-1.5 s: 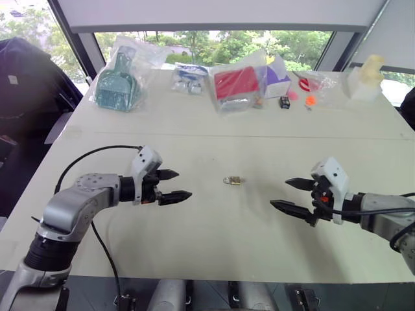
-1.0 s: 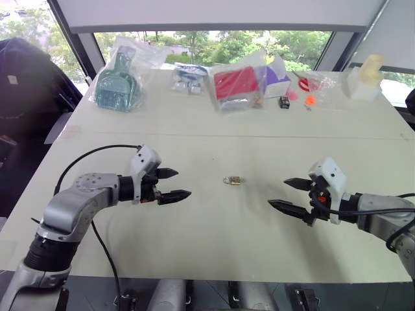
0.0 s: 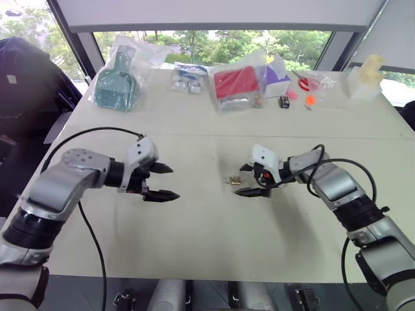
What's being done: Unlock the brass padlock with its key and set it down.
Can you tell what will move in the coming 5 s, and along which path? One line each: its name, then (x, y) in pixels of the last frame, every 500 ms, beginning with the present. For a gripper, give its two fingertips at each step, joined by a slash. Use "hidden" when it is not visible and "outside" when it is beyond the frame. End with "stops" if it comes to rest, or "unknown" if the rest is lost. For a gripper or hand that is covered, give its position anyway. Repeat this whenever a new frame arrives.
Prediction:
brass padlock: (232, 181) (234, 181) (236, 180) (239, 180) (235, 165) (226, 156) (237, 152) (241, 152) (244, 143) (245, 132) (245, 133)
small key: (243, 180) (245, 180) (247, 180) (248, 180) (245, 165) (237, 157) (247, 152) (251, 152) (254, 142) (257, 132) (257, 133)
left gripper: (174, 171)/(180, 196) (196, 170)/(201, 194) (219, 169)/(222, 193) (238, 168)/(241, 191) (239, 158)/(238, 172) (233, 154)/(231, 162) (245, 149)/(243, 157) (248, 150)/(246, 159) (252, 138)/(250, 149) (254, 126)/(252, 137) (254, 128)/(251, 139)
right gripper: (239, 169)/(234, 192) (256, 173)/(244, 194) (272, 178)/(254, 196) (287, 180)/(263, 195) (277, 170)/(255, 178) (267, 160)/(248, 161) (255, 150)/(248, 150) (252, 148)/(250, 148) (254, 139)/(252, 140) (257, 126)/(256, 128) (279, 127)/(275, 128)

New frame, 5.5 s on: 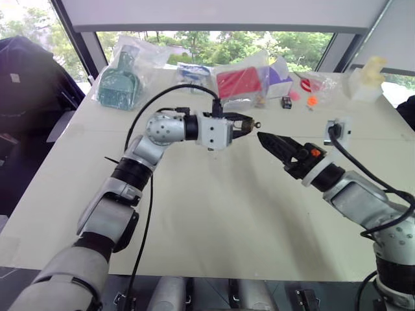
brass padlock: (244, 126) (248, 132) (247, 131) (245, 131) (246, 129) (247, 126) (257, 112) (246, 113) (249, 117) (252, 121) (254, 123)
small key: (257, 125) (259, 132) hidden hidden hidden (259, 126) (268, 113) (258, 113) (261, 118) (265, 123) (267, 127)
left gripper: (253, 119)/(251, 131) (257, 124)/(255, 137) (257, 124)/(254, 137) (255, 124)/(253, 137) (255, 122)/(253, 135) (256, 119)/(253, 132) (263, 104)/(265, 115) (254, 105)/(251, 119) (256, 109)/(252, 125) (259, 113)/(253, 132) (258, 108)/(254, 138)
right gripper: (261, 133)/(257, 133) (258, 128)/(254, 129) (255, 128)/(252, 129) (252, 126)/(250, 127) (254, 124)/(253, 126) (259, 122)/(258, 123) (268, 114)/(267, 116) (271, 122)/(267, 122) (263, 124)/(260, 124) (256, 125)/(253, 126) (251, 126)/(249, 128)

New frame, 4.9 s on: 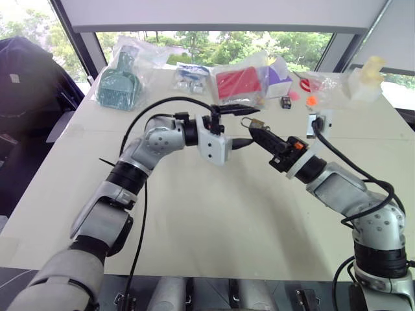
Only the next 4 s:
brass padlock: (254, 123) (256, 121) (256, 120) (259, 121) (250, 130) (247, 127) (242, 132) (250, 140) (243, 171)
small key: (267, 128) (269, 125) (269, 124) (270, 126) (260, 137) (259, 134) (253, 140) (260, 149) (252, 175)
left gripper: (261, 110)/(254, 141) (247, 98)/(252, 128) (236, 88)/(250, 118) (245, 82)/(255, 117) (243, 91)/(247, 128) (237, 110)/(243, 142) (246, 93)/(254, 127) (221, 113)/(229, 141) (207, 150)/(214, 176)
right gripper: (251, 127)/(248, 128) (253, 124)/(251, 125) (253, 124)/(250, 125) (254, 125)/(251, 126) (244, 135)/(242, 137) (243, 132)/(239, 134) (237, 139)/(234, 141) (245, 147)/(243, 148) (243, 175)/(241, 178)

